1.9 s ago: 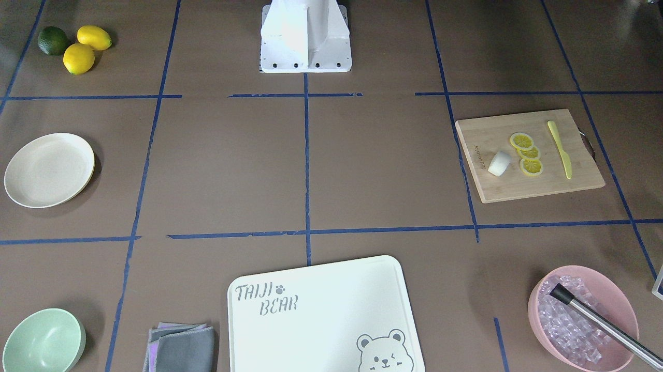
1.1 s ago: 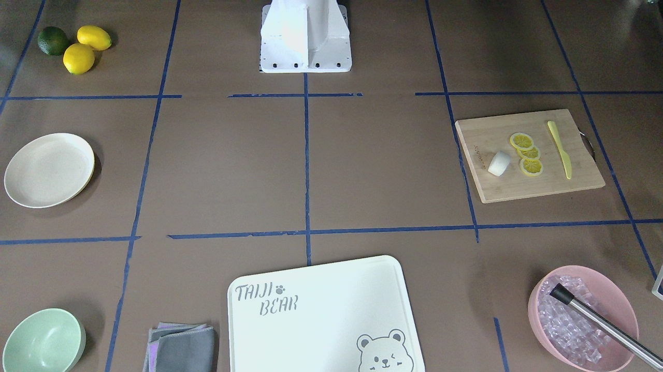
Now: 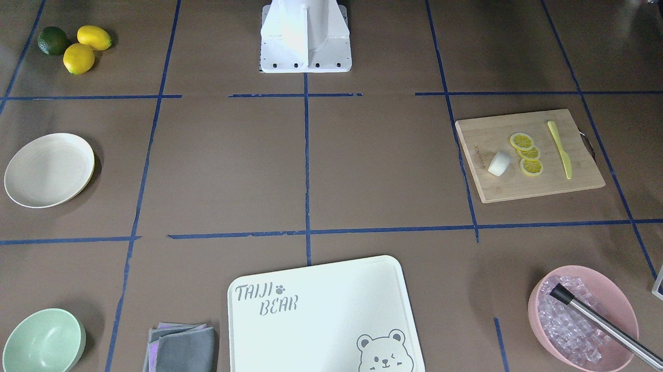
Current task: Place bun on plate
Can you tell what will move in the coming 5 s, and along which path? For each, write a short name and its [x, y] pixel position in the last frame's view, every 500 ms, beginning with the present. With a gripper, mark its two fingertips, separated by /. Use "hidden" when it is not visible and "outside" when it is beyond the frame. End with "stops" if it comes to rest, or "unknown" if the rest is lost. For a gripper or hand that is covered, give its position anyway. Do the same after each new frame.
round white plate: [50, 169] [50, 169] [50, 169] [54, 169] [60, 169] [67, 169] [110, 167] [181, 164] [233, 162] [285, 160] [309, 160]
robot's right gripper: outside outside [14, 178]/outside [27, 175]/outside [20, 177]/[9, 178] [21, 173]/[19, 173] [66, 164]/[65, 165] [197, 159]/[195, 159] [276, 147]/[274, 147] [276, 150]/[275, 150] [272, 153]/[271, 153]

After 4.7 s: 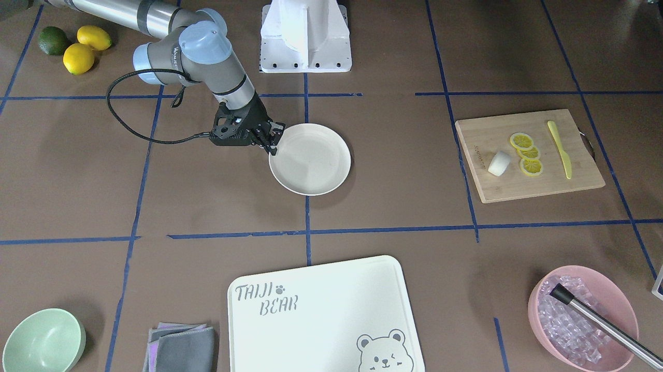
robot's left gripper: outside outside outside outside/[656, 96] [605, 97]/[565, 94] [538, 134]/[500, 133] [527, 168]/[491, 167] [523, 171]/[489, 170] [519, 166]/[486, 164] [516, 164]/[483, 162] [517, 159]/[486, 157]
robot's right gripper: [274, 152]/[273, 152] [271, 154]/[269, 154] [275, 157]/[257, 156] [256, 161]/[222, 157] [197, 178]/[154, 178] [102, 187]/[54, 192] [25, 181]/outside [11, 179]/outside [8, 178]/outside stops

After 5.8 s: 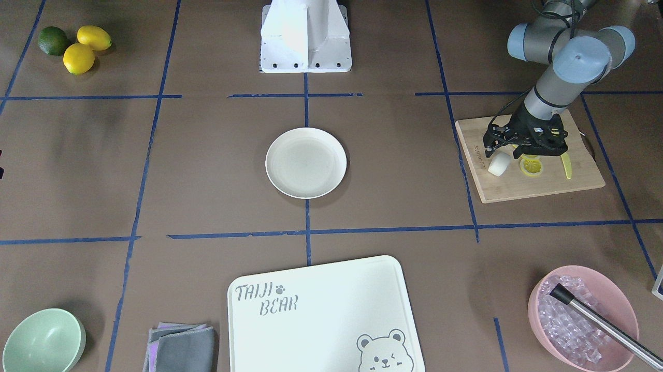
small white bun: [499, 163] [501, 165] [503, 167] [496, 166] [481, 164] [444, 160] [347, 150] [309, 160] [305, 164] [311, 166] [312, 166]
robot's left gripper: [514, 157]/[488, 156] [512, 161]/[486, 160] [511, 164]/[490, 163] [504, 167]/[497, 166] [496, 162]/[493, 162] [448, 156]/[444, 156] [347, 146]/[344, 146] [304, 158]/[299, 160] [313, 164]/[305, 166] [318, 163]/[301, 167] [322, 159]/[294, 165]

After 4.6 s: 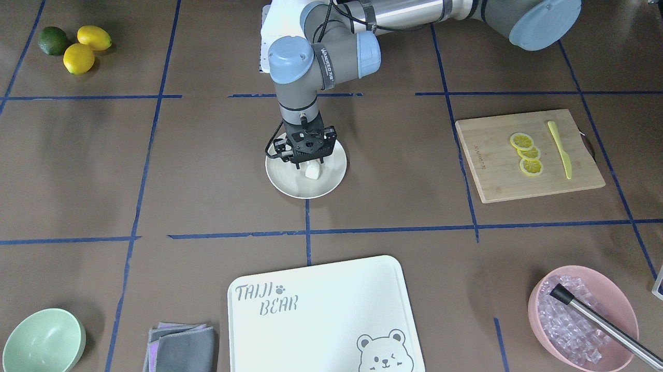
robot's left gripper: [319, 162]/[300, 167] [325, 157]/[291, 164] [385, 145]/[345, 148] [497, 148]/[454, 145] [621, 156]/[575, 147] outside/[659, 147] outside outside stops

